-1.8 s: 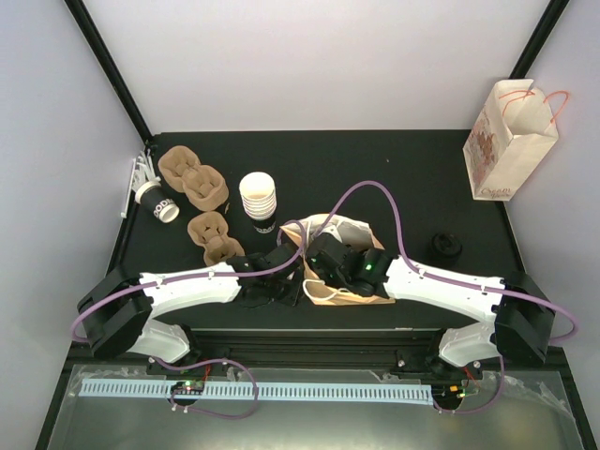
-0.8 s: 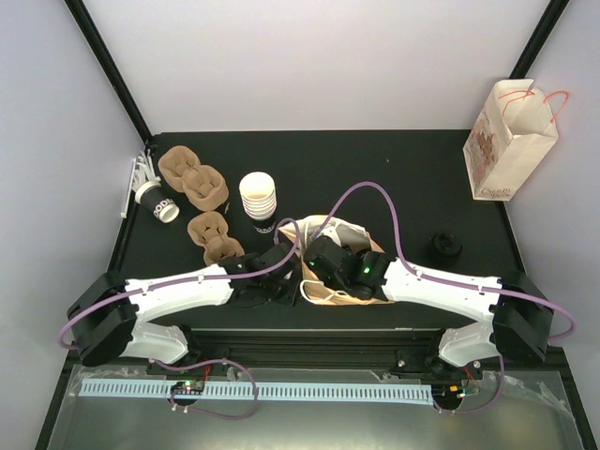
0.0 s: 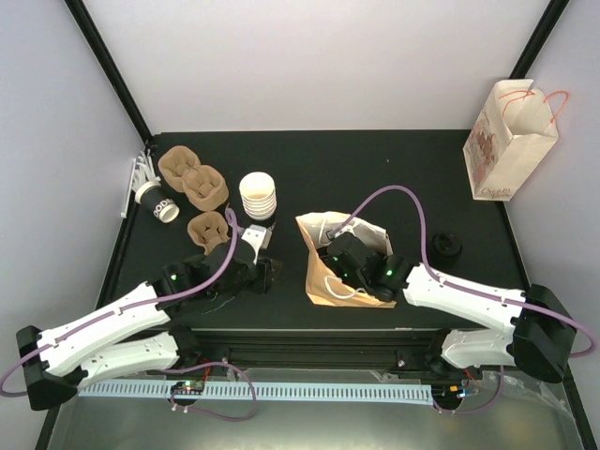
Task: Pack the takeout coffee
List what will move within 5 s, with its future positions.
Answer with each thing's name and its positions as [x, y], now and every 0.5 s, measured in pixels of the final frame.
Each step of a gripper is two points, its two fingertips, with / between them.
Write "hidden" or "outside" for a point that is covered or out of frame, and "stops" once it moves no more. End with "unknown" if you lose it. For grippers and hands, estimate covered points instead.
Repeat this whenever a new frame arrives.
brown paper bag: [346, 260] [347, 260] [347, 260] [347, 260] [354, 264] [361, 269] [363, 273] [362, 270] [360, 253] [359, 243] [358, 244]
white coffee cup with black lid: hidden hidden hidden hidden hidden [334, 269] [338, 270] [339, 267] [341, 256] [339, 252] [335, 254]
left gripper: [282, 262]/[279, 269] [283, 257]/[280, 263] [288, 255]/[285, 261] [292, 254]/[290, 260] [295, 251]/[293, 256] [304, 245]/[302, 250] [324, 237]/[322, 245] [334, 247]/[328, 257] [335, 247]/[329, 258] [330, 244]/[325, 254] [313, 236]/[309, 245]
right gripper: [320, 250]/[327, 268] [321, 249]/[328, 268] [321, 249]/[329, 268] [322, 250]/[329, 268] [324, 257]/[331, 275] [326, 264]/[333, 282] [328, 269]/[337, 286] [330, 266]/[338, 285] [335, 258]/[342, 281] stops

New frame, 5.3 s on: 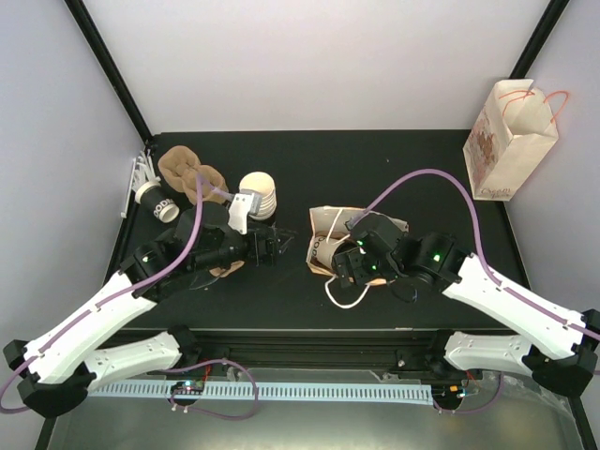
brown paper bag: [357, 245] [358, 245] [348, 248] [341, 255] [330, 265] [321, 277] [321, 284] [327, 276] [331, 263] [335, 249] [341, 235]
white coffee cup with black lid: [333, 253] [336, 253] [333, 252] [333, 256] [321, 258] [315, 267] [316, 272] [320, 268] [323, 260] [327, 253] [330, 241]
dark coffee cup with black lid: hidden hidden hidden [367, 273] [355, 277] [346, 286] [346, 292] [351, 285] [357, 273] [362, 261] [365, 245]
left gripper: [296, 232]/[292, 240] [327, 241]/[323, 249] [311, 236]/[306, 243] [305, 237]/[300, 244] [288, 248]/[284, 254] [280, 255]/[275, 261] [280, 257]/[277, 262] [284, 250]/[282, 255] [290, 239]/[288, 244] [296, 227]/[294, 233] [299, 213]/[298, 219]
right gripper: [334, 257]/[340, 278] [332, 257]/[338, 278] [332, 254]/[338, 274] [367, 234]/[373, 265] [357, 236]/[365, 263] [342, 261]/[351, 279] [336, 265]/[346, 277] [346, 251]/[354, 264] [358, 244]/[365, 259] [371, 238]/[376, 255] [377, 235]/[382, 253]

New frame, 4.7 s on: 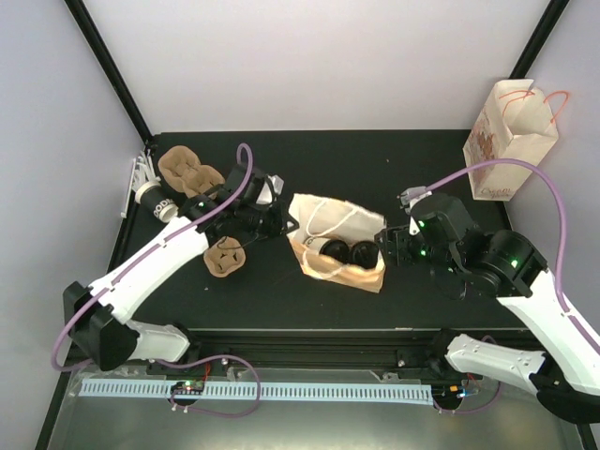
brown paper bag: [337, 243] [345, 228] stops
white coffee cup with black lid: [328, 249] [332, 234] stops
dark coffee cup with black lid: [365, 255] [366, 236] stops
black paper cup without lid: [157, 202] [157, 202] hidden [157, 202] [157, 202] [157, 202] [157, 202] [162, 205] [175, 213] [188, 221] [202, 225]
cardboard cup carrier: [217, 244] [217, 244] [217, 244] [217, 244] [217, 244] [217, 244] [217, 244] [217, 244] [223, 247] [229, 250] [238, 255]
white wrapped straw: [144, 182] [144, 182] hidden hidden hidden [144, 182] [145, 182] [147, 182] [149, 183] [151, 184] [159, 197]
bunch of white wrapped straws: [145, 176] [145, 176] hidden [145, 176] [145, 176] [145, 176] [146, 176] [148, 176] [150, 178] [153, 179] [158, 186]
left gripper: [298, 222]/[296, 228] [300, 205]/[299, 212] [227, 183]/[227, 203] [185, 184]/[186, 199] [157, 181]/[160, 194] [134, 175]/[139, 188] [134, 162]/[138, 175] [145, 170]/[148, 182] [152, 182]/[157, 195] [159, 194]/[166, 208] [166, 191]/[170, 204]
right gripper: [377, 235]/[382, 253] [378, 235]/[382, 253] [372, 227]/[379, 246] [377, 227]/[385, 243] [380, 219]/[387, 236] [381, 211]/[388, 230] [376, 208]/[383, 227] [375, 202]/[382, 222] stops

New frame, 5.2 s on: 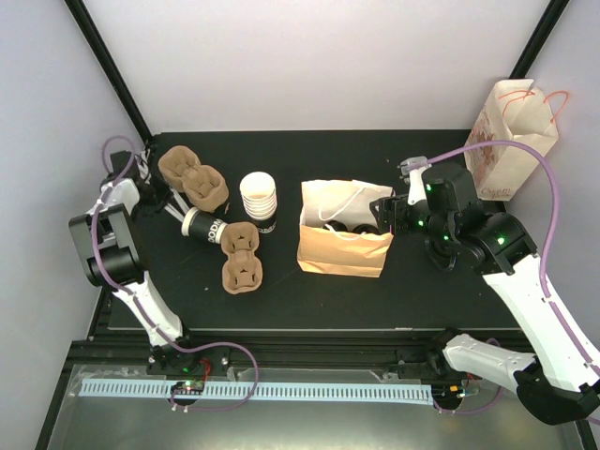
white wrapped straw: [162, 203] [162, 204] [162, 204] [162, 206] [161, 210] [154, 216] [166, 185] [252, 136] [315, 165] [357, 208] [369, 237]
left gripper: [165, 185]/[168, 197] [151, 172]/[151, 185] [159, 182]/[153, 196] [163, 186]/[154, 201] [165, 191]/[154, 206] [151, 194]/[140, 206] [165, 172]/[162, 178] [255, 132]/[254, 139] [317, 162]/[318, 168] [344, 189]/[344, 195] [275, 176]/[275, 197]
right gripper: [370, 203]/[379, 223] [365, 203]/[374, 223] [362, 202]/[371, 222] [360, 201]/[370, 221] [359, 201]/[370, 220] [360, 201]/[370, 220] [363, 201]/[373, 220] [376, 197]/[385, 218] [382, 200]/[390, 220] [385, 202]/[392, 222] [401, 187]/[401, 214]

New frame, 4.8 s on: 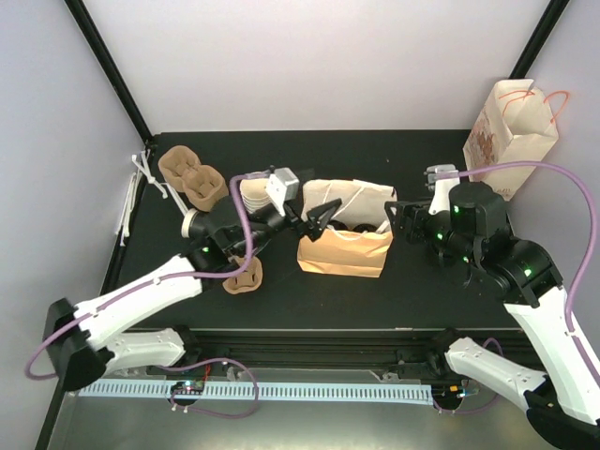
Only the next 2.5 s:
left gripper: [339, 199]/[337, 205] [201, 150]/[203, 187] [191, 180]/[201, 203] [190, 211]/[207, 220] [199, 210]/[216, 217] [204, 208]/[223, 214]
right gripper: [385, 203]/[392, 222] [419, 169]/[412, 205] [435, 190]/[422, 221] [441, 221]/[424, 245] [427, 214]/[414, 240] [418, 204]/[408, 229]

